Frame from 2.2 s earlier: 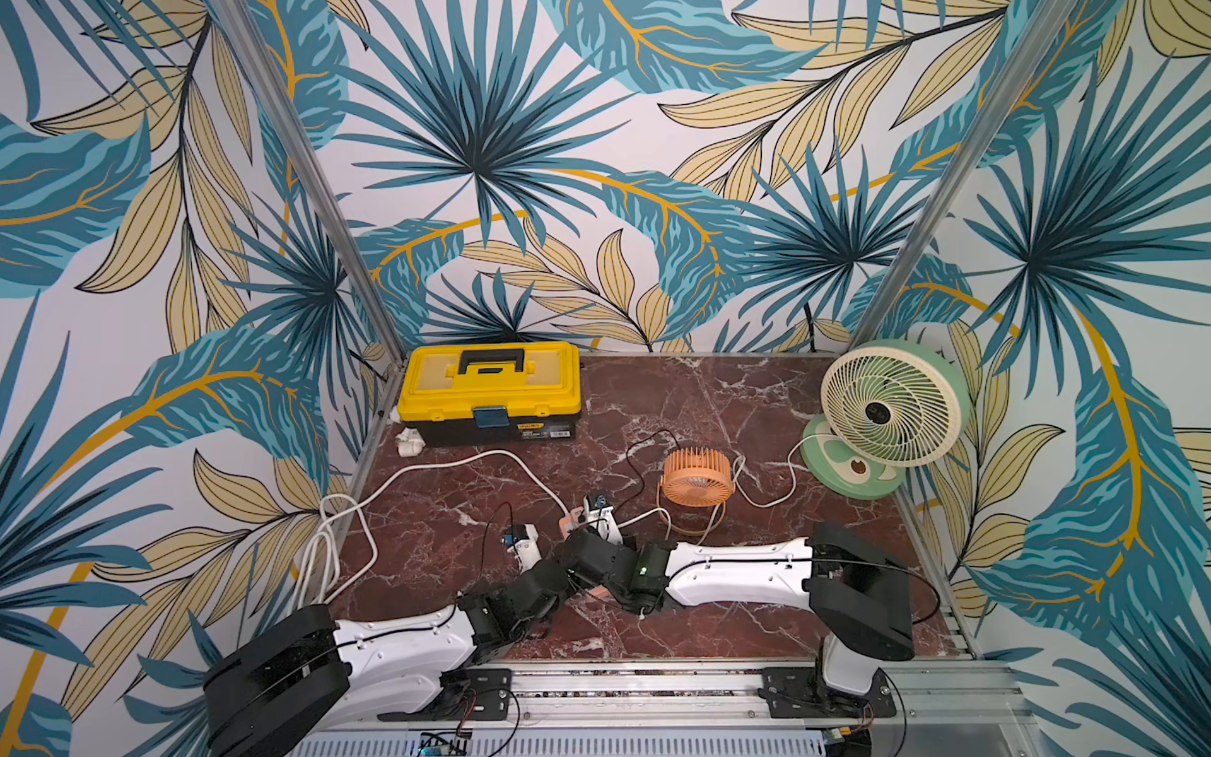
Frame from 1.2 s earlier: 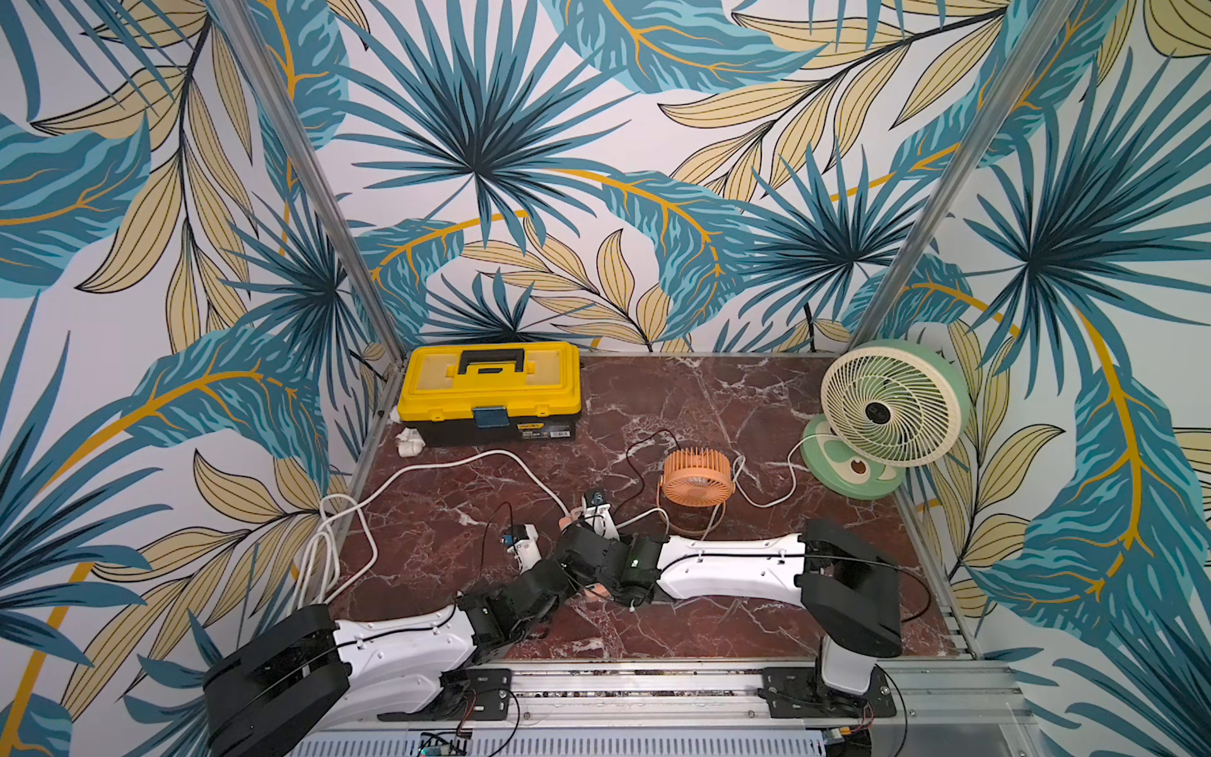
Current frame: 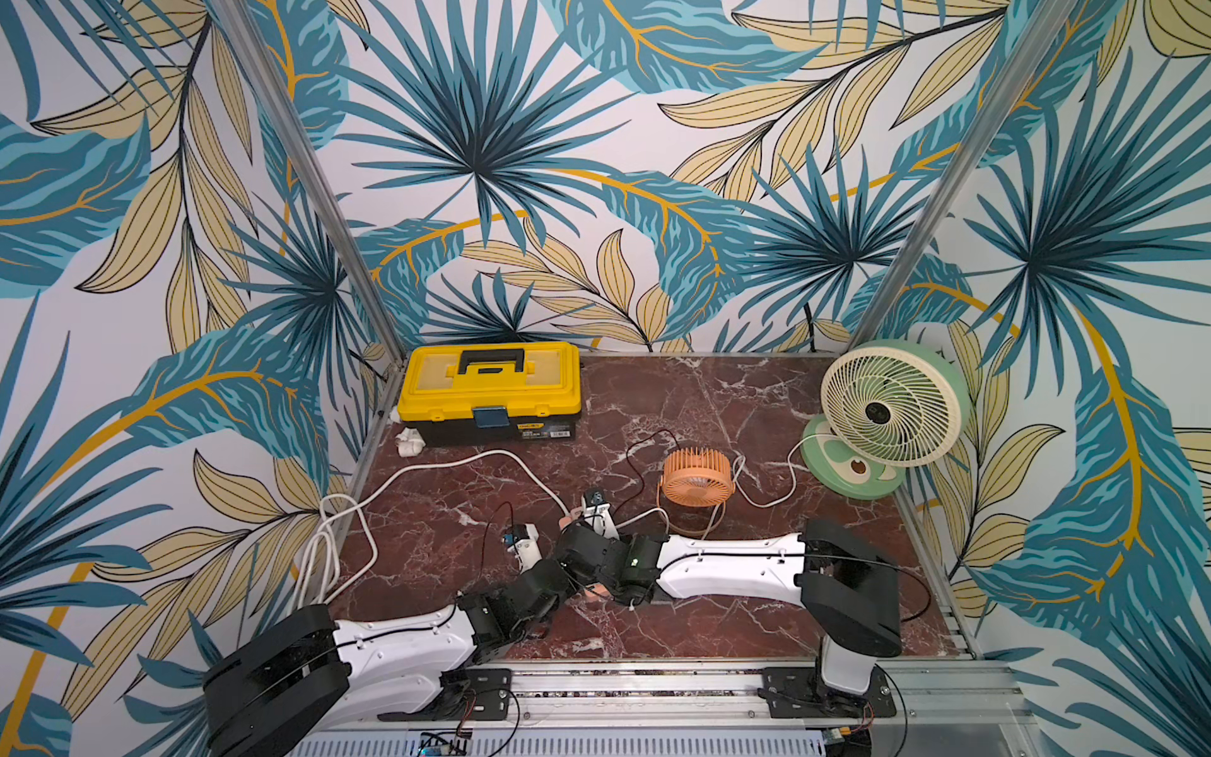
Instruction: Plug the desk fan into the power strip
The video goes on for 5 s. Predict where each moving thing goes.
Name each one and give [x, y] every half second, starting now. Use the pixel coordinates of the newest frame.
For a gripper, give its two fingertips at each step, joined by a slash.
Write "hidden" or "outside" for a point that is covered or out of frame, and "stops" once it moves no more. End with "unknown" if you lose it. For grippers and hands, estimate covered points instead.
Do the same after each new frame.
robot's left gripper: [566, 568]/[575, 562] [566, 567]/[575, 562] [566, 567]/[575, 561] [566, 566]/[575, 561] [567, 566]/[577, 562] [565, 564]/[575, 559] [567, 561]/[575, 558] [531, 549]/[547, 543] [515, 543]/[536, 537] [451, 451]/[511, 434] [417, 492]/[466, 476]
robot's right gripper: [590, 550]/[595, 549] [590, 550]/[594, 549] [590, 550]/[594, 548] [590, 550]/[594, 549] [608, 572]/[618, 568] [624, 568]/[634, 563] [648, 561]/[662, 556] [686, 528]/[731, 520] [715, 517]/[768, 516] [769, 474]/[827, 490] [838, 485]/[891, 515]

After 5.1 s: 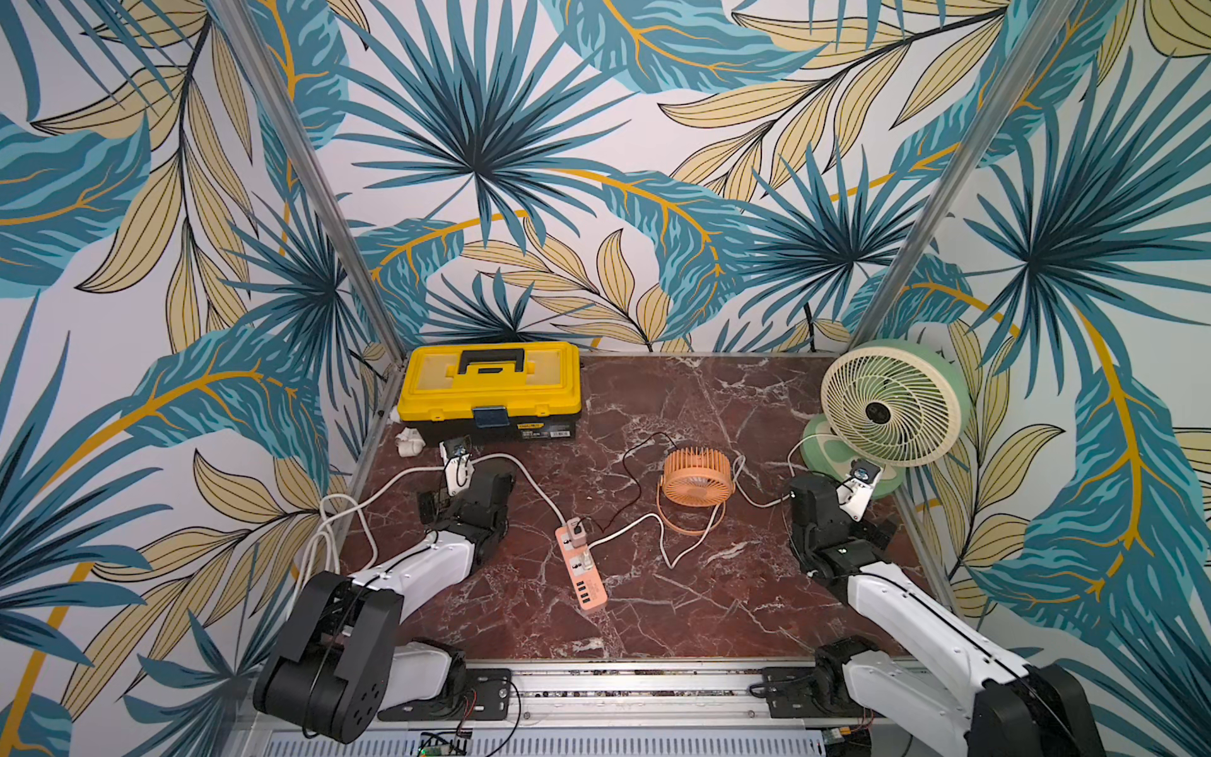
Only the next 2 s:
robot's left gripper: [420, 487]/[469, 471] [425, 475]/[474, 457] [423, 468]/[472, 451] [440, 460]/[488, 453] [447, 453]/[496, 450]
robot's right gripper: [838, 486]/[890, 516] [789, 458]/[838, 472] [767, 451]/[814, 457] stops

